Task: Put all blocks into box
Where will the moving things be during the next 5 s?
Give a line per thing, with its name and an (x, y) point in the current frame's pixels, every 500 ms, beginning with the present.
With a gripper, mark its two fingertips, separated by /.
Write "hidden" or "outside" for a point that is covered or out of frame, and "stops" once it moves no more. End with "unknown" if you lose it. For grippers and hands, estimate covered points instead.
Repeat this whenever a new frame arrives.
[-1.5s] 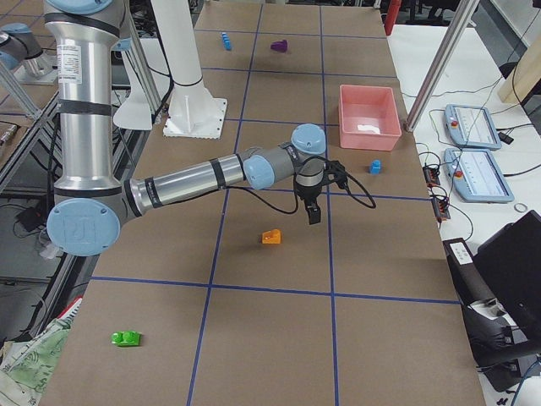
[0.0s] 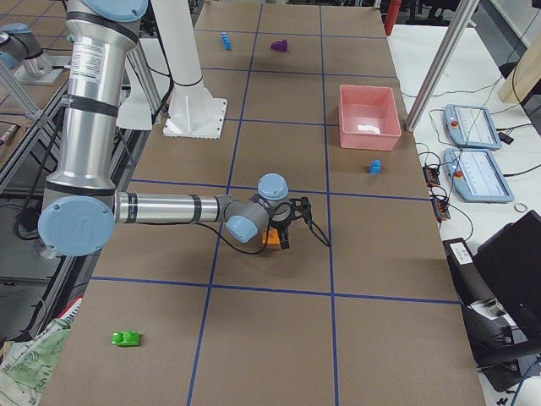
orange block: (271, 237) (270, 236) (269, 236) (278, 221) (298, 188) (319, 156) (344, 126) (356, 115) (359, 121) (362, 127) (362, 127)
robot's left gripper: outside/(307, 5) outside/(306, 5) outside/(306, 6) outside/(305, 7) (309, 0)/(305, 7) (309, 2)/(305, 9) (309, 3)/(305, 10) (309, 3)/(304, 10) (312, 3)/(307, 10) (315, 11)/(310, 18) (303, 27)/(301, 34)
robot's right gripper: (283, 224)/(286, 246) (279, 226)/(282, 248) (276, 228)/(278, 243) (272, 227)/(273, 235) (296, 194)/(298, 201) (326, 147)/(328, 153) (351, 119)/(352, 125) (365, 109)/(365, 115) (367, 104)/(368, 115) (366, 100)/(368, 114) (361, 119)/(366, 135)

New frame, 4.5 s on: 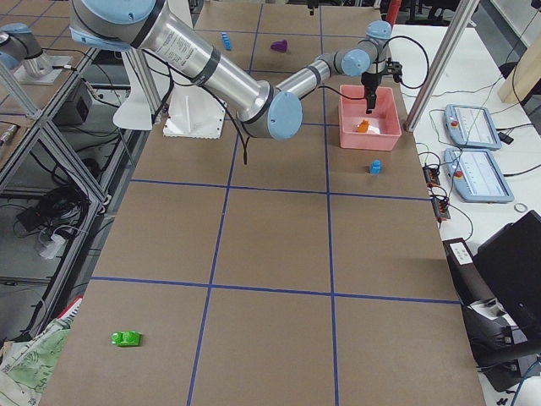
purple block: (280, 46) (280, 46) (280, 46) (280, 46) (280, 46) (281, 46) (295, 45) (313, 53) (337, 83) (361, 113) (361, 114)
robot's left gripper: (315, 11)/(310, 18) (303, 27)/(301, 34) (294, 37)/(290, 43) (286, 43)/(283, 47) (284, 45)/(281, 50) (284, 46)/(282, 49) (299, 45)/(297, 47) (332, 46)/(332, 48) (365, 62)/(367, 65) (368, 74)/(374, 80) (359, 49)/(361, 58)
robot's right gripper: (366, 100)/(368, 114) (361, 119)/(366, 135) (358, 129)/(365, 147) (356, 131)/(363, 148) (356, 131)/(363, 149) (356, 134)/(362, 151) (355, 139)/(362, 156) (360, 140)/(368, 157) (370, 153)/(378, 169) (375, 161)/(383, 178) (378, 152)/(383, 169)

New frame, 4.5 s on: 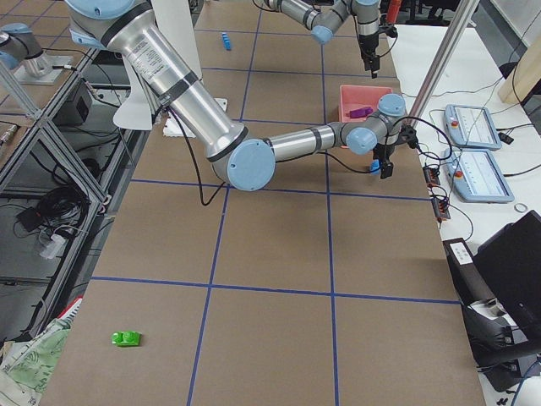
small blue block: (374, 167) (374, 167) (375, 167) (376, 168) (378, 168) (392, 149) (392, 109) hidden hidden hidden hidden
robot's left gripper: (368, 75)/(373, 80) (359, 49)/(361, 59) (336, 23)/(332, 30) (330, 20)/(326, 27) (330, 20)/(325, 27) (329, 20)/(325, 27) (327, 20)/(323, 27) (325, 20)/(321, 27) (315, 17)/(311, 24) (296, 14)/(292, 21) (275, 18)/(269, 25)
robot's right gripper: (375, 161)/(383, 178) (378, 152)/(383, 169) (376, 154)/(380, 170) (373, 159)/(376, 173) (372, 166)/(374, 172) (388, 151)/(389, 158) (395, 105)/(394, 112) (380, 97)/(379, 106) (372, 92)/(372, 106) (353, 115)/(356, 131) (326, 135)/(330, 153)

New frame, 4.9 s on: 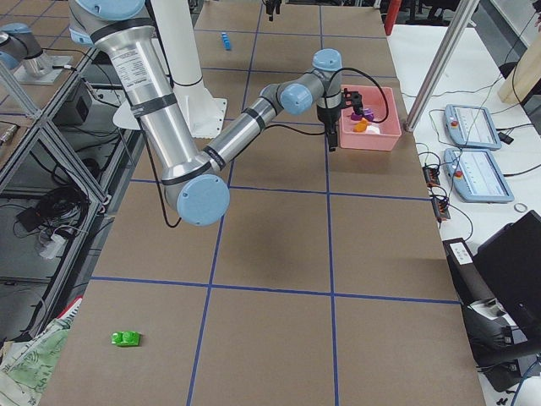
long blue block: (226, 41) (226, 41) (226, 41) (226, 41) (226, 41) (226, 41) (226, 41) (226, 41) (226, 42) (228, 43) (241, 49)
robot's left gripper: (278, 17)/(272, 24) (262, 24)/(254, 31) (250, 25)/(239, 30) (241, 33)/(230, 39) (235, 37)/(223, 42) (229, 39)/(218, 44) (227, 41)/(219, 44) (227, 42)/(219, 46) (226, 44)/(221, 46) (227, 45)/(223, 47) (236, 51)/(233, 53)
robot's right gripper: (330, 132)/(335, 150) (303, 150)/(307, 168) (280, 173)/(285, 194) (272, 187)/(276, 209) (272, 189)/(276, 211) (272, 190)/(276, 212) (272, 190)/(276, 212) (272, 189)/(276, 212) (273, 189)/(277, 212) (273, 189)/(277, 211) (273, 195)/(278, 217)

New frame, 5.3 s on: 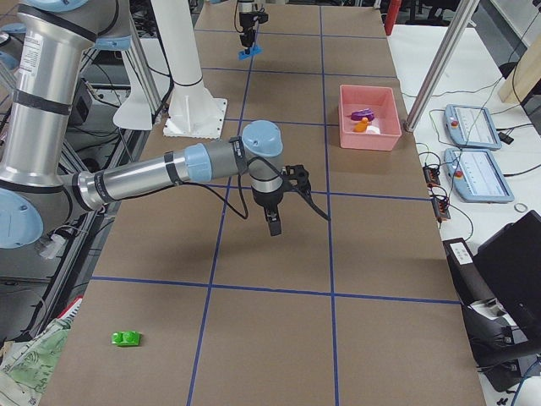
long blue block: (249, 52) (275, 59) (306, 65) (349, 69) (368, 78) (366, 94) (365, 104) stops
robot's left gripper: (247, 55)/(245, 57) (269, 62)/(267, 63) (305, 69)/(304, 70) (347, 73)/(348, 76) (370, 76)/(373, 79) (368, 75)/(373, 82) (353, 60)/(357, 66) (321, 42)/(317, 49) (312, 19)/(305, 25) outside/(306, 4) outside/(302, 3)
robot's right gripper: (269, 206)/(276, 230) (263, 218)/(268, 245) (260, 221)/(264, 249) (252, 228)/(254, 256) (240, 233)/(241, 262) (231, 237)/(230, 266) (218, 243)/(215, 272) (187, 261)/(182, 290) (165, 279)/(160, 309) (148, 295)/(142, 326) (135, 305)/(127, 336)

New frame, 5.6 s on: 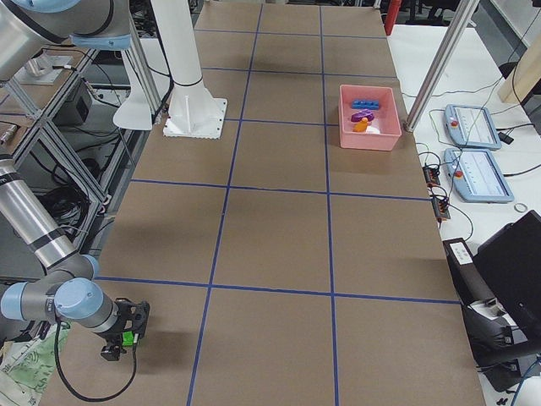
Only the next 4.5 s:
green block: (126, 339) (127, 340) (127, 341) (135, 340) (173, 331) (230, 298) (289, 258) (316, 208) (343, 159) (358, 119)
robot's right gripper: (132, 319)/(124, 350) (129, 326)/(123, 356) (131, 332)/(128, 347) (140, 334)/(138, 345) (167, 330)/(166, 341) (220, 299)/(220, 310) (286, 260)/(287, 271) (335, 200)/(335, 209) (353, 142)/(353, 149) (363, 111)/(363, 117)

